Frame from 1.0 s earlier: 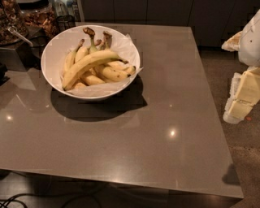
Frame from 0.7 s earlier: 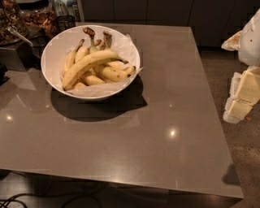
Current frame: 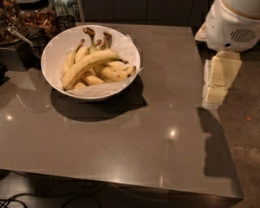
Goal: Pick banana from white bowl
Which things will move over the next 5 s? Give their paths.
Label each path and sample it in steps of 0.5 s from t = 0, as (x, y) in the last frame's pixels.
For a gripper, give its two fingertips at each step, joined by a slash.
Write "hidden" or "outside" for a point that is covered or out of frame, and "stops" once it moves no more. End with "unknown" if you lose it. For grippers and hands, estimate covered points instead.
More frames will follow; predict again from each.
white robot gripper: (210, 107)/(196, 38) (198, 102)/(183, 34) (182, 98)/(164, 28) (156, 93)/(137, 26) (140, 87)/(124, 23) (129, 81)/(117, 20) (112, 72)/(104, 16) (98, 68)/(92, 19) (89, 67)/(85, 24) (87, 71)/(82, 32) (88, 75)/(83, 42)

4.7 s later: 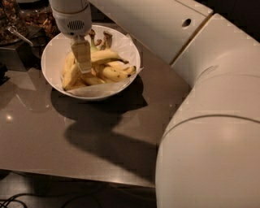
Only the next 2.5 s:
long yellow banana: (91, 62) (91, 62) (91, 63) (92, 63) (95, 63) (99, 58)
white robot gripper: (87, 72)/(82, 36) (89, 76)/(83, 45) (89, 76)/(84, 53) (89, 74)/(86, 57) (91, 72)/(88, 56) (96, 67)/(94, 50)

